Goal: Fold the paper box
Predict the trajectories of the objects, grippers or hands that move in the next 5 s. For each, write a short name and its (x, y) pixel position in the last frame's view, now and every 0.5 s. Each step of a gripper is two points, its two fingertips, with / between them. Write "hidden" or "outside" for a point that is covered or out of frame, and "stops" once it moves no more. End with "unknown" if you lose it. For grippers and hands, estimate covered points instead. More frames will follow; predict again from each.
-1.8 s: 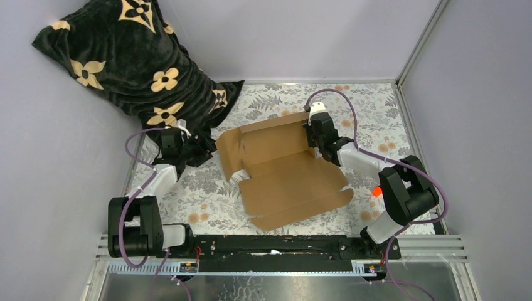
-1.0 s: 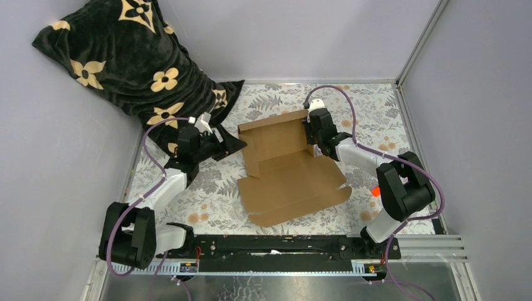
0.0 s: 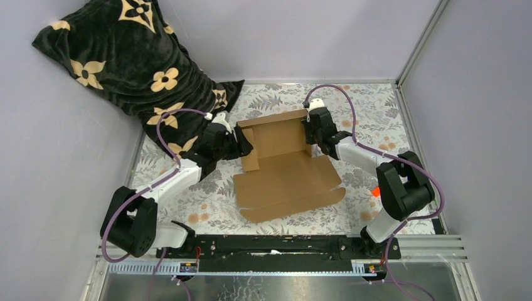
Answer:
brown cardboard box: (284, 170) (283, 169) (280, 169) (277, 171) (273, 173) stops
robot's left gripper: (239, 149)/(252, 146) (240, 150)/(249, 148) (238, 149)/(243, 148) (232, 145)/(239, 144) (234, 147)/(234, 147) (233, 148)/(233, 148) (232, 148)/(232, 148) (228, 146)/(230, 146) (228, 146)/(229, 146) (221, 148)/(233, 146) (222, 149)/(236, 147)
robot's right gripper: (308, 134)/(309, 134) (307, 134)/(308, 134) (306, 137)/(307, 137) (305, 142)/(305, 142) (305, 147)/(306, 147) stops

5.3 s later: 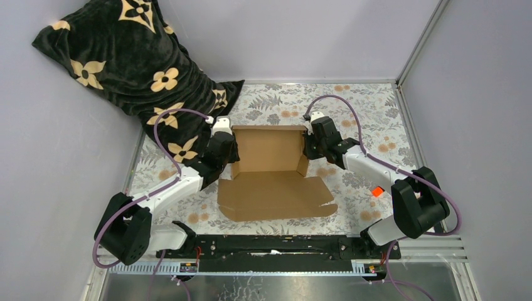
robot's left gripper: (231, 148)/(235, 148) (231, 149)/(231, 149) (229, 145)/(229, 145) (229, 144)/(229, 144) (221, 143)/(230, 141) (219, 149)/(233, 147) (226, 149)/(239, 148) (229, 148)/(236, 148) (232, 150)/(232, 150) (234, 145)/(234, 145) (234, 141)/(235, 141)

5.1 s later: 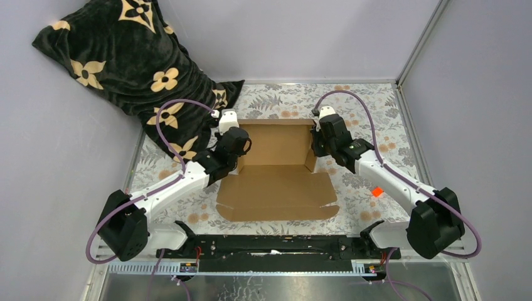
brown cardboard box: (277, 173) (283, 175) (284, 177) (282, 179) (281, 183) (280, 187) (282, 184) (285, 181) stops
robot's left gripper: (233, 141)/(235, 141) (233, 145)/(241, 145) (234, 149)/(244, 148) (234, 152)/(243, 150) (237, 155)/(243, 154) (231, 159)/(241, 158) (235, 158)/(240, 158) (239, 155)/(239, 155) (241, 151)/(241, 151) stops
robot's right gripper: (315, 146)/(315, 146) (319, 146)/(320, 146) (320, 147)/(321, 147) (317, 152)/(318, 151) (314, 157)/(315, 157) (311, 157)/(312, 157) (310, 158)/(311, 158) (313, 155)/(314, 155) (319, 153)/(319, 153) stops

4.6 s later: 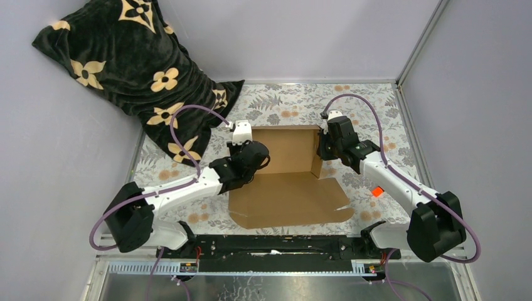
brown cardboard box: (288, 179) (287, 180) (291, 185) (294, 188) (293, 183) (293, 179) stops
robot's left gripper: (241, 147)/(241, 147) (236, 149)/(244, 148) (238, 156)/(248, 156) (240, 161)/(252, 161) (236, 156)/(250, 156) (237, 156)/(251, 156) (240, 158)/(253, 158) (244, 155)/(257, 156) (247, 153)/(257, 153) (254, 152)/(255, 152) (252, 150)/(252, 150)

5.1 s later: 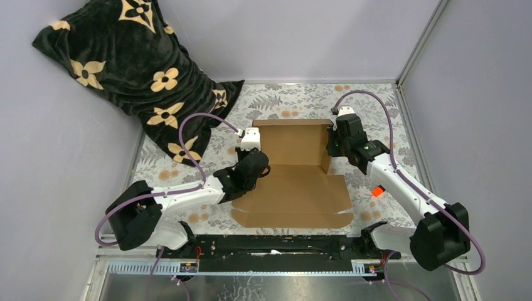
robot's left gripper: (252, 150)/(252, 150) (251, 149)/(251, 149) (250, 149)/(250, 149) (248, 149)/(248, 148) (240, 150)/(252, 149) (240, 146)/(256, 146) (232, 147)/(248, 146) (238, 156)/(255, 157) (239, 160)/(256, 160) (242, 171)/(259, 171) (243, 170)/(256, 170)
robot's right gripper: (329, 146)/(330, 146) (329, 146)/(330, 146) (329, 145)/(329, 145) (328, 145)/(329, 145) (328, 145)/(329, 145) (327, 149)/(328, 149) (321, 154)/(322, 154) (324, 155)/(325, 155) (326, 153)/(327, 153) stops

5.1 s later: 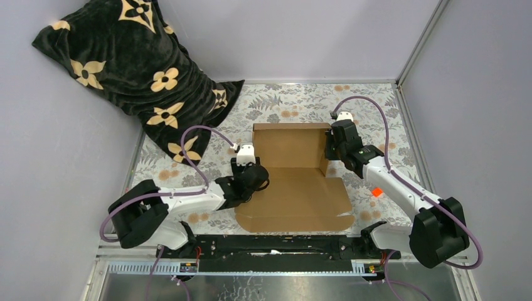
brown cardboard box: (293, 180) (293, 180) (292, 181) (291, 182) (290, 184) (289, 189) (285, 189) (287, 194) (292, 197) (296, 197) (296, 195)
robot's left gripper: (244, 170)/(256, 169) (252, 168)/(253, 168) (251, 168)/(251, 168) (245, 170)/(252, 169) (248, 172)/(252, 172) (249, 174)/(253, 173) (247, 174)/(251, 174) (246, 176)/(249, 175) stops
robot's right gripper: (326, 150)/(327, 150) (327, 150)/(327, 150) (326, 150)/(327, 150) (324, 154)/(325, 154) (321, 158)/(323, 158) (320, 165)/(323, 165) (318, 170)/(322, 170) (318, 174)/(319, 174) (319, 171)/(320, 170) (320, 164)/(321, 164) (320, 158)/(321, 158)

